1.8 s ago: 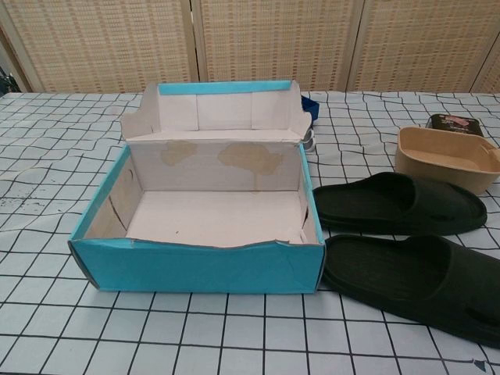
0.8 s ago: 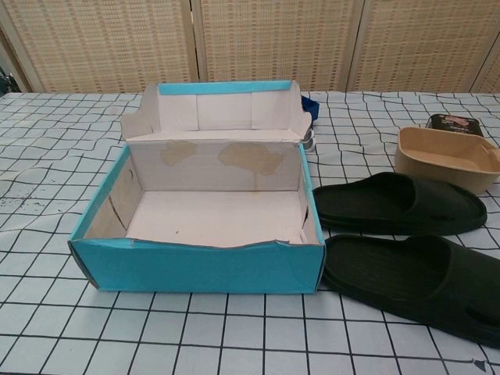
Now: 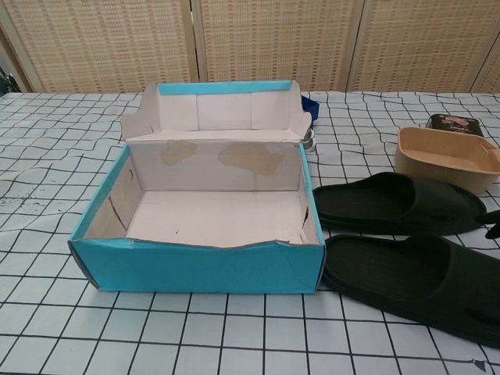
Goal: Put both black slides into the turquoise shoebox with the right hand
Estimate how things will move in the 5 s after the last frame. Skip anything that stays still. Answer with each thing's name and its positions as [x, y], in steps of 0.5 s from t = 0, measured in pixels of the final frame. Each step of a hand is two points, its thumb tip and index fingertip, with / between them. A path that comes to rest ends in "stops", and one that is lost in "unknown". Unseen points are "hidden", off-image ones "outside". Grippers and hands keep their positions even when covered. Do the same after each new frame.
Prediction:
black slide sandal: [433, 288] [421, 289] [418, 291] [411, 289] [403, 266] [440, 242] [478, 211] [371, 193] [245, 190] [177, 183] [182, 187]
turquoise shoebox: [208, 195] [201, 194] [199, 194] [195, 193] [188, 191] stops
right robot hand: [498, 309]/[476, 220] [497, 311]/[449, 238] [484, 317]/[431, 241] [469, 322]/[410, 241] [451, 310]/[405, 227] [478, 282]/[442, 201] [498, 250]/[484, 168] [417, 229]/[385, 138] [304, 222]/[265, 131] [230, 209]/[194, 129] [223, 209]/[193, 141]

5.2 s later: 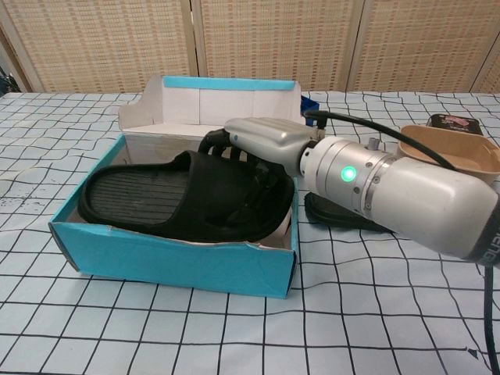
black slide sandal: [190, 199] [212, 216] [215, 211] stops
black slide sandal: [396, 203] [396, 203] [398, 203] [398, 203] [398, 203] [398, 203] [398, 203] [397, 204] [396, 206] [401, 207] [409, 192]
turquoise shoebox: [192, 191] [202, 193] stops
right robot hand: [227, 220]/[199, 156] [240, 230]/[213, 171] [238, 224]/[211, 131] [364, 193]/[320, 110] [425, 204]/[378, 124] [443, 227]/[392, 155] [448, 236]/[397, 168] [443, 236]/[398, 176] [441, 240]/[396, 179] [444, 236]/[401, 180] [456, 214]/[413, 163]

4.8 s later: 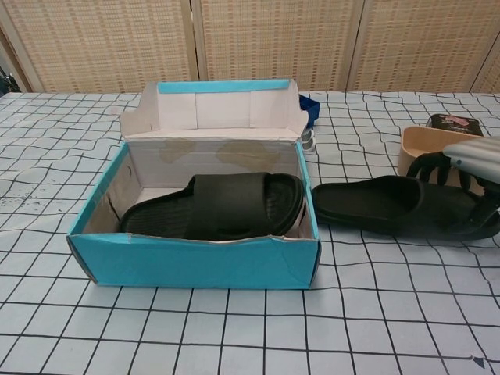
black slide sandal: [213, 211] [213, 211] [213, 211] [213, 211] [213, 212] [213, 223] [215, 230] [217, 227] [218, 231] [202, 245] [198, 248]
black slide sandal: [406, 208] [414, 168] [322, 131] [218, 129] [192, 141] [191, 159] [201, 171] [214, 175] [214, 181] [192, 185] [186, 186]
turquoise shoebox: [205, 192] [205, 192] [205, 192] [205, 192] [205, 192] [203, 194] [205, 193] [209, 190] [209, 193] [189, 205] [184, 208]
right robot hand: [450, 230]/[408, 180] [465, 190]/[421, 138] [379, 164]/[337, 95] [281, 164]/[239, 91] [243, 168]/[202, 105] [237, 186]/[198, 128] [249, 201]/[212, 148] [261, 207]/[226, 157] [261, 208]/[227, 159] [246, 209]/[201, 121] [205, 186]/[195, 155]

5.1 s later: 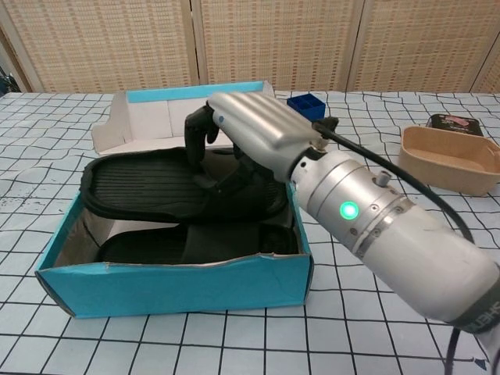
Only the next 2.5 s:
black slide sandal: [198, 248] [198, 248] [198, 248] [212, 245] [215, 245] [219, 244]
black slide sandal: [186, 186] [186, 186] [187, 188] [214, 200] [216, 200] [216, 195]
turquoise shoebox: [184, 208] [184, 207] [184, 208] [206, 204] [209, 204] [210, 202]
right robot hand: [195, 180]/[195, 166] [163, 188]/[164, 179] [133, 208]/[135, 202] [157, 232]/[159, 225] [159, 233]/[160, 226] [161, 178]/[164, 172]

